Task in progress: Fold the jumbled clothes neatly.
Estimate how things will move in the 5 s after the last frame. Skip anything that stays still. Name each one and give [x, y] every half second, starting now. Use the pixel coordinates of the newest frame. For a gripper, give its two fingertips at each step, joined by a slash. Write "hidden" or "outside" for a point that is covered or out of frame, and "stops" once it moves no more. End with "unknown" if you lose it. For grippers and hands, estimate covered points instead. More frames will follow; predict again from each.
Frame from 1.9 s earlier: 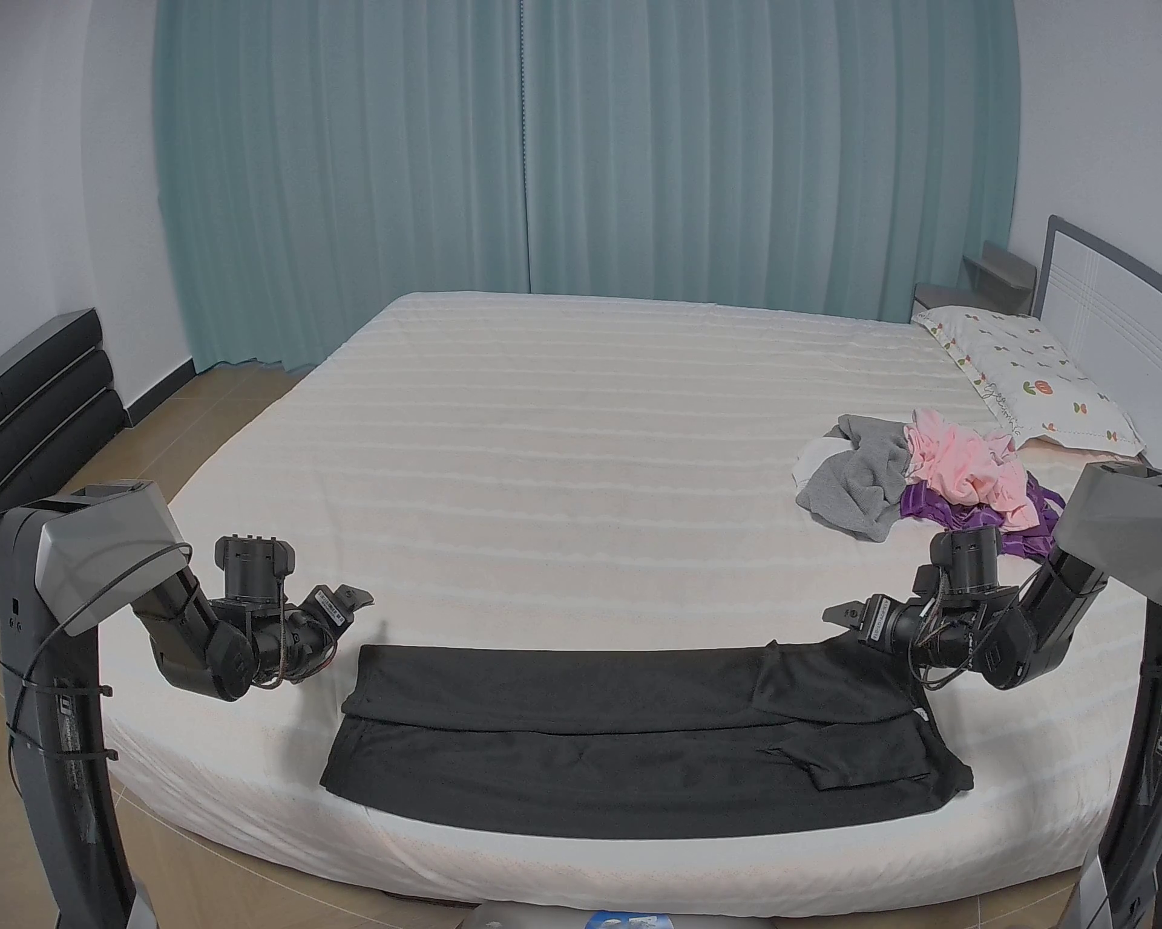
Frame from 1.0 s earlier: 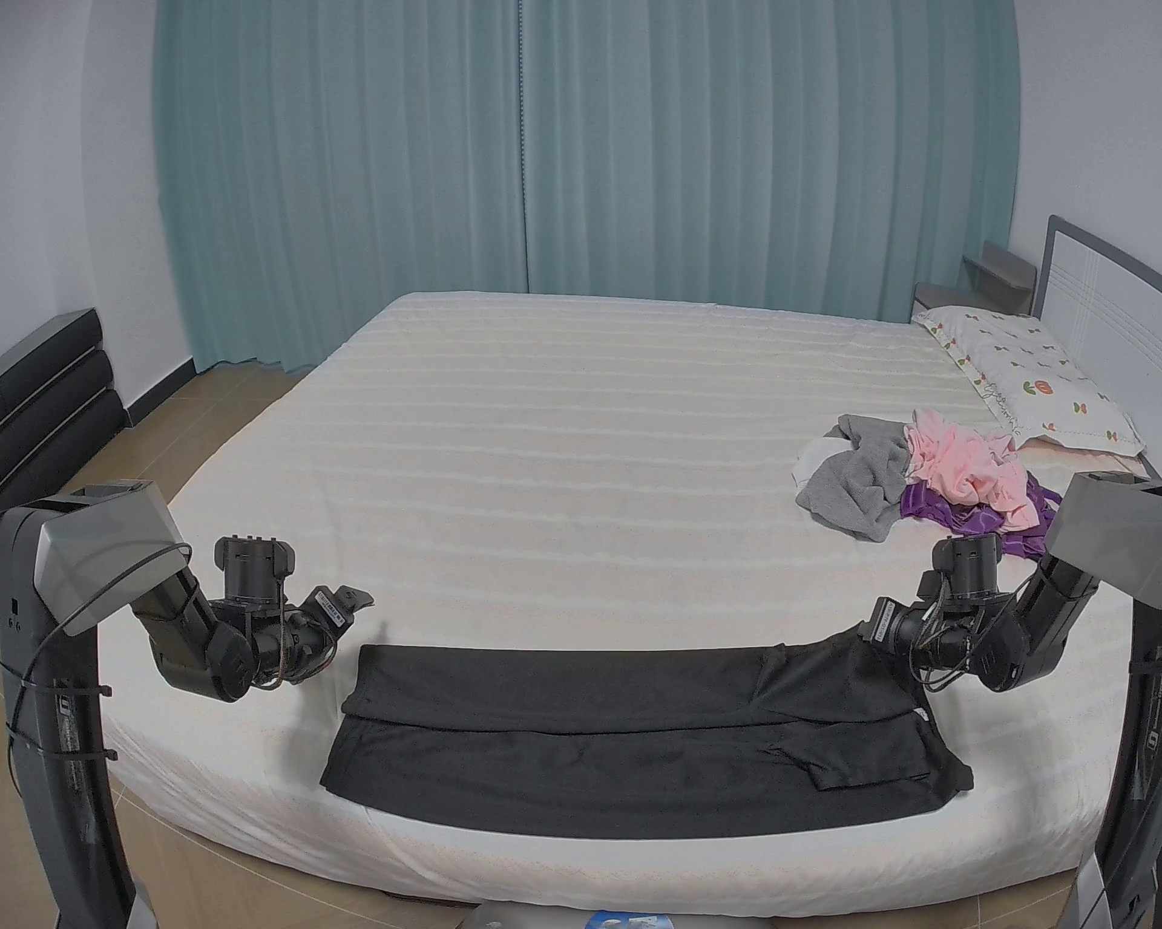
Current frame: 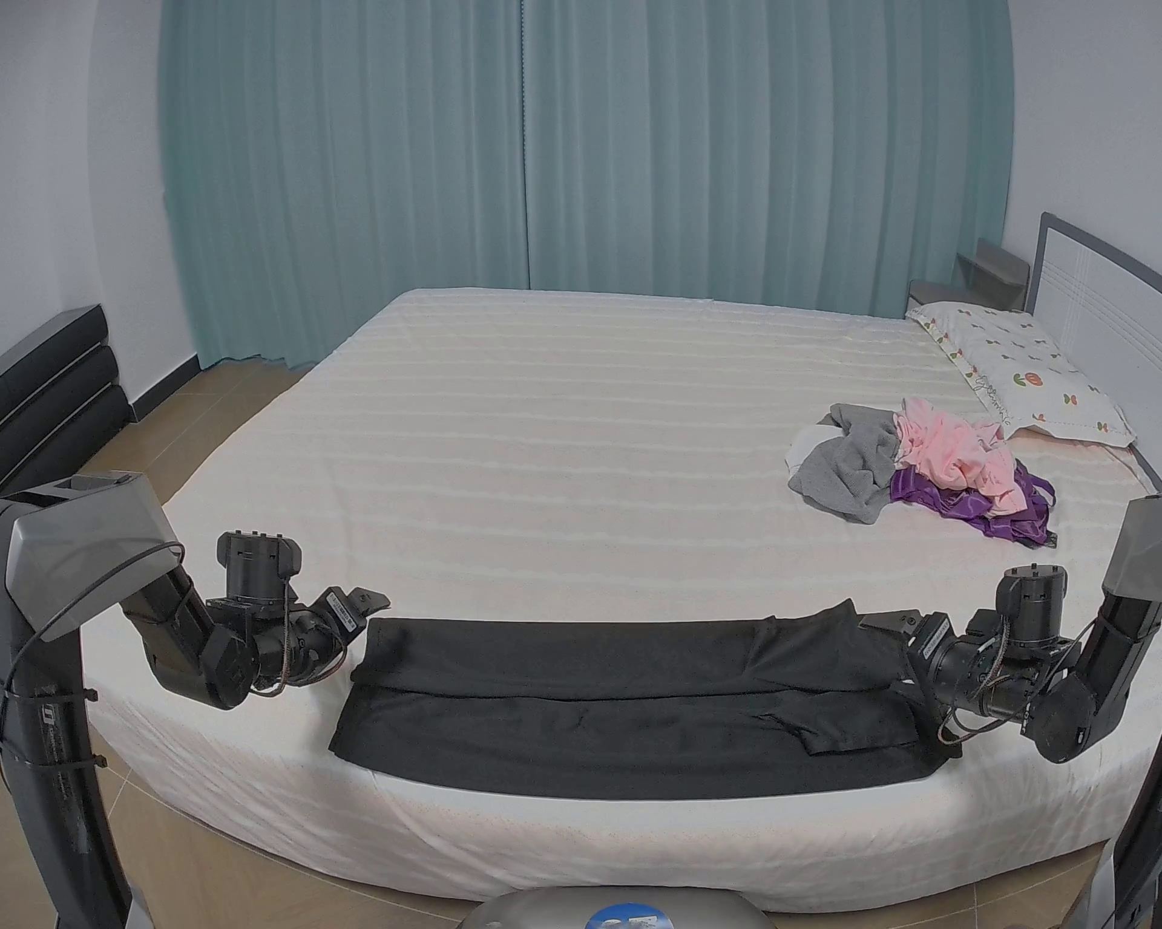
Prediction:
black garment: [643, 704] [643, 696] [643, 695] [643, 695] [643, 695] [643, 692] [642, 685] [639, 668] stops
robot's left gripper: [334, 650]/[384, 601] [360, 647]/[417, 611] [356, 631]/[415, 594] [356, 662]/[415, 628] [375, 666]/[403, 653] [377, 644]/[382, 642] [380, 641]/[384, 639] [377, 637]/[391, 630] [358, 650]/[417, 617] [385, 632]/[389, 630] [392, 620]/[396, 617]
robot's right gripper: [866, 624]/[895, 684] [869, 638]/[896, 699] [869, 643]/[896, 705] [868, 647]/[896, 708] [869, 647]/[897, 708] [879, 641]/[905, 703] [884, 640]/[909, 703] [883, 641]/[909, 704] [883, 641]/[908, 704] [884, 639]/[910, 702] [890, 631]/[914, 694]

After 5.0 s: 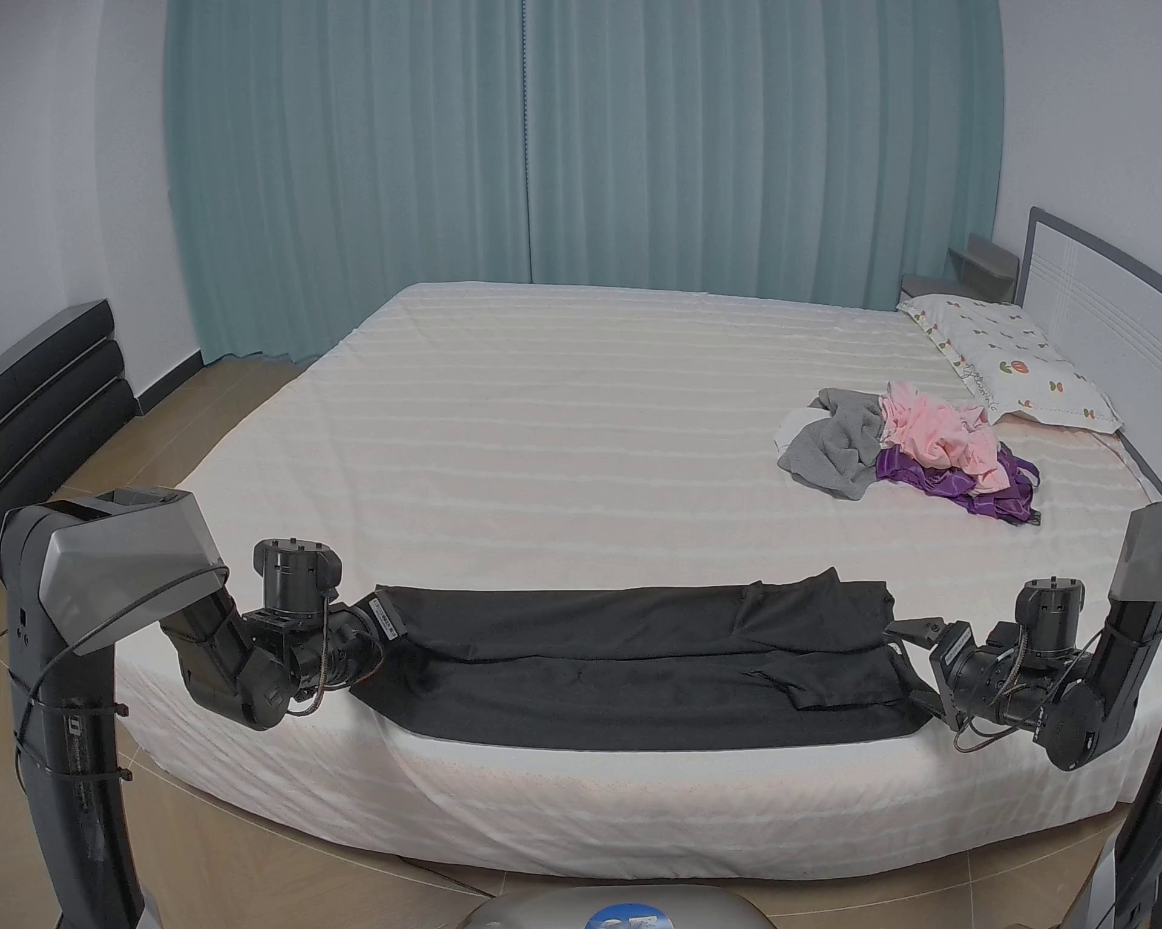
black garment: [639, 666] [628, 666] [596, 668] [553, 675] [511, 684] [500, 690] [499, 691] [507, 691] [583, 691] [666, 688] [717, 690]
robot's left gripper: [392, 620]/[396, 617] [405, 600]/[409, 597] [445, 589]/[450, 586] [516, 580]/[521, 578] [569, 590]/[575, 588] [543, 617]/[629, 592] [472, 626]/[552, 581] [399, 658]/[452, 587] [389, 681]/[432, 608] [387, 693]/[432, 622] [384, 692]/[429, 623]
robot's right gripper: [890, 631]/[914, 694] [894, 629]/[917, 692] [894, 630]/[917, 693] [890, 631]/[914, 694] [889, 631]/[913, 694] [888, 632]/[912, 695] [884, 635]/[909, 698] [873, 643]/[900, 705] [815, 659]/[856, 713] [726, 691]/[803, 713] [755, 683]/[837, 690]

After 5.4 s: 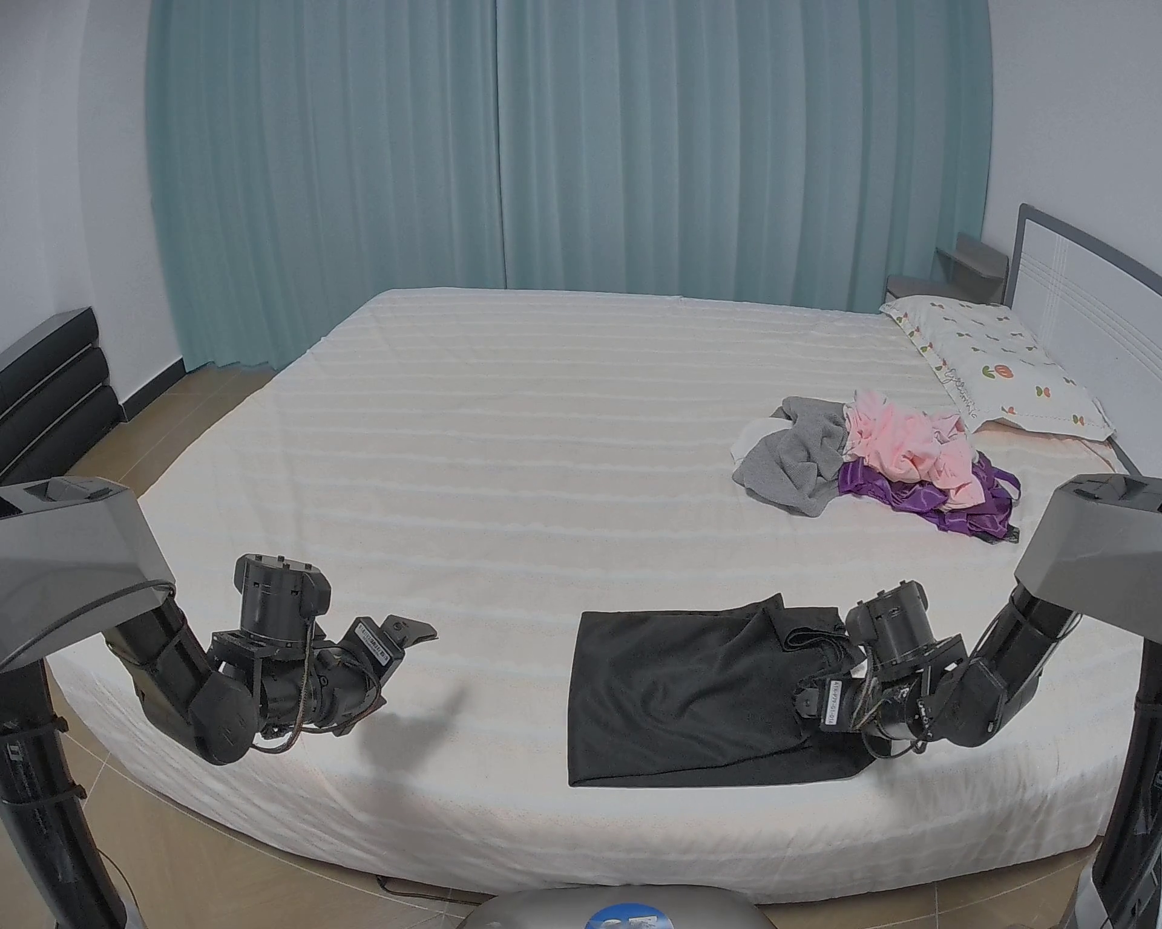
robot's left gripper: [383, 695]/[431, 632] [383, 698]/[432, 634] [384, 698]/[433, 635] [387, 699]/[436, 636] [387, 700]/[437, 636] [387, 700]/[437, 636] [386, 700]/[436, 637] [386, 700]/[436, 637] [388, 697]/[440, 635] [408, 669]/[468, 612] [488, 626]/[553, 573]
robot's right gripper: [804, 702]/[883, 705] [862, 702]/[937, 706] [812, 685]/[880, 703] [841, 703]/[844, 704] [879, 714]/[882, 715] [823, 656]/[885, 686] [733, 622]/[794, 663] [776, 581]/[831, 626] [806, 569]/[856, 614] [820, 601]/[823, 603] [844, 596]/[847, 598]

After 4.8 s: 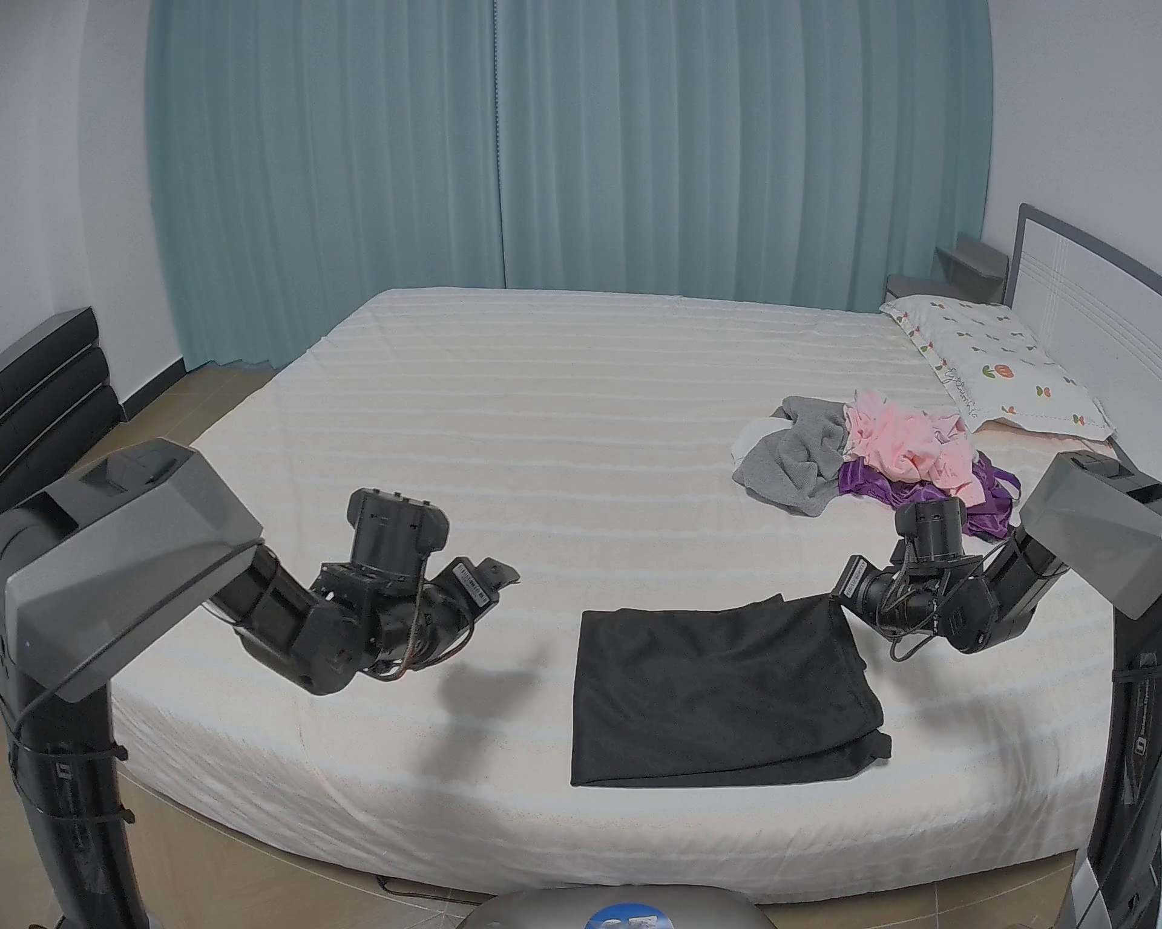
robot's left gripper: [449, 632]/[512, 576] [526, 635]/[591, 588] [570, 629]/[606, 605] [567, 608]/[571, 606] [553, 624]/[582, 604] [502, 651]/[571, 603] [452, 676]/[510, 609] [438, 676]/[495, 608] stops
robot's right gripper: [834, 597]/[837, 599] [849, 595]/[851, 598] [846, 596]/[848, 598] [848, 589]/[850, 591] [830, 592]/[851, 613] [827, 598]/[870, 643] [833, 638]/[875, 680] [826, 654]/[870, 691] [853, 697]/[862, 702] [875, 710]/[877, 711] [849, 694]/[893, 713]

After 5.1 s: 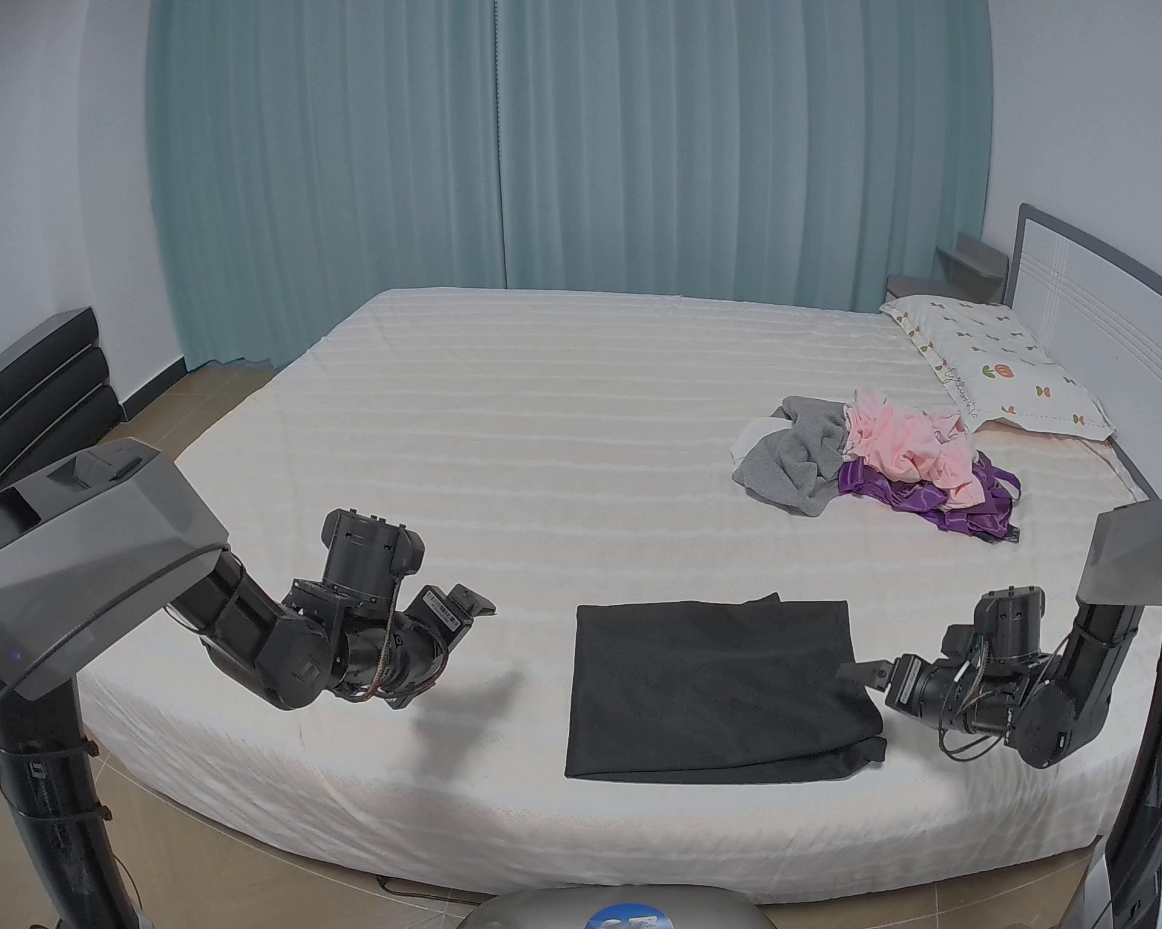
black garment: [719, 691] [719, 691] [719, 691] [717, 690] [707, 683] [698, 675] [679, 671] [637, 680] stops
robot's left gripper: [432, 677]/[488, 609] [431, 679]/[488, 611] [431, 680]/[489, 613] [430, 683]/[488, 617] [432, 685]/[490, 618] [433, 677]/[491, 609] [437, 668]/[491, 597] [435, 637]/[496, 573] [468, 659]/[531, 612] [495, 666]/[536, 638] [505, 657]/[510, 654]
robot's right gripper: [842, 672]/[893, 699] [816, 594]/[863, 633] [833, 602]/[836, 605] [830, 573]/[861, 614] [875, 588]/[907, 645] [882, 587]/[911, 647] [882, 592]/[911, 652] stops

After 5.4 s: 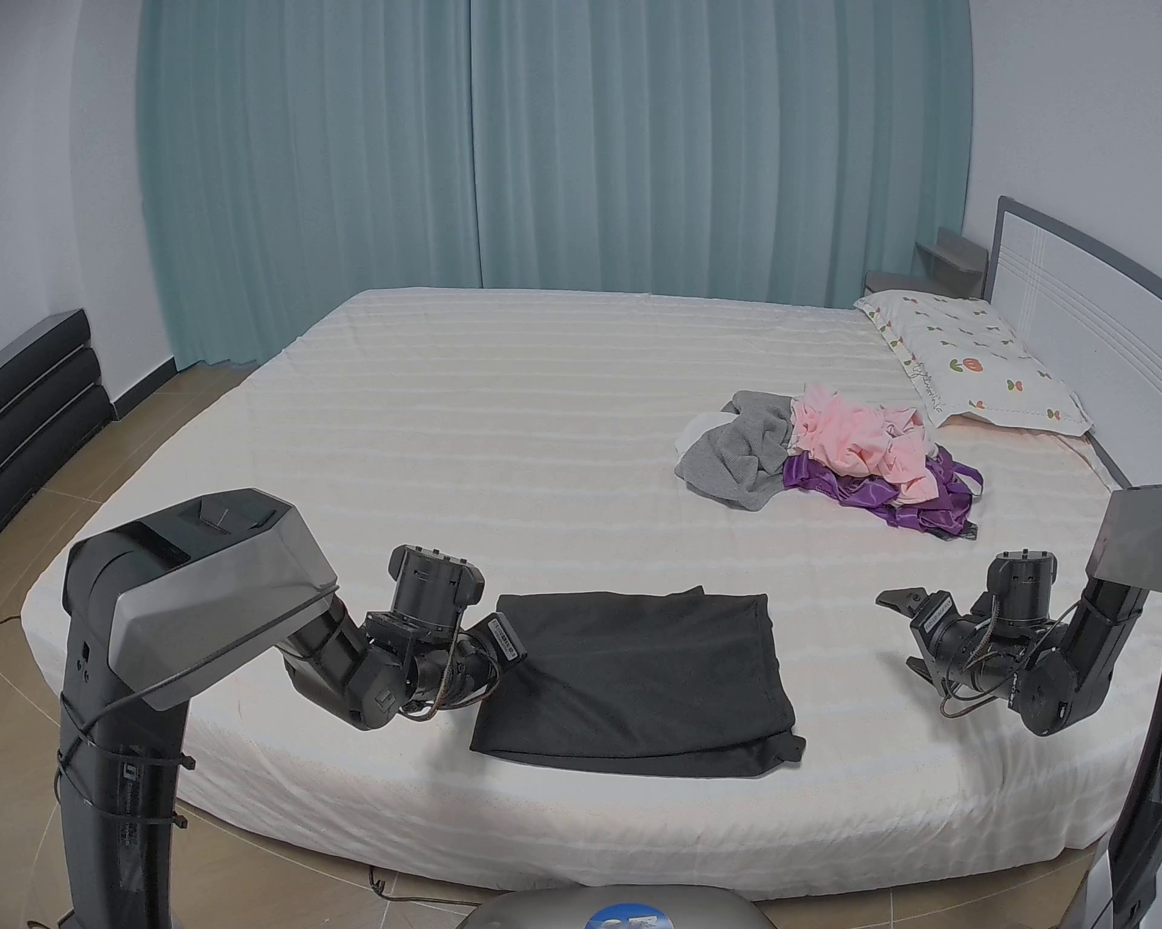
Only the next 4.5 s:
black garment: [635, 682] [632, 680] [626, 678] [605, 674] [601, 672] [603, 679] stops
robot's left gripper: [504, 654]/[509, 651] [497, 640]/[502, 637] [485, 632]/[490, 629] [460, 626]/[464, 622] [458, 630]/[462, 626] [445, 651]/[483, 621] [413, 645]/[472, 590] [296, 530]/[353, 452] [50, 476]/[105, 407] outside
robot's right gripper: [881, 601]/[910, 661] [881, 603]/[909, 662] [878, 603]/[908, 663] [878, 603]/[908, 663] [844, 607]/[877, 667] [822, 621]/[857, 679] [837, 605]/[870, 666] [972, 526]/[1004, 579] [1091, 550]/[1120, 569] [1077, 772]/[1117, 707]

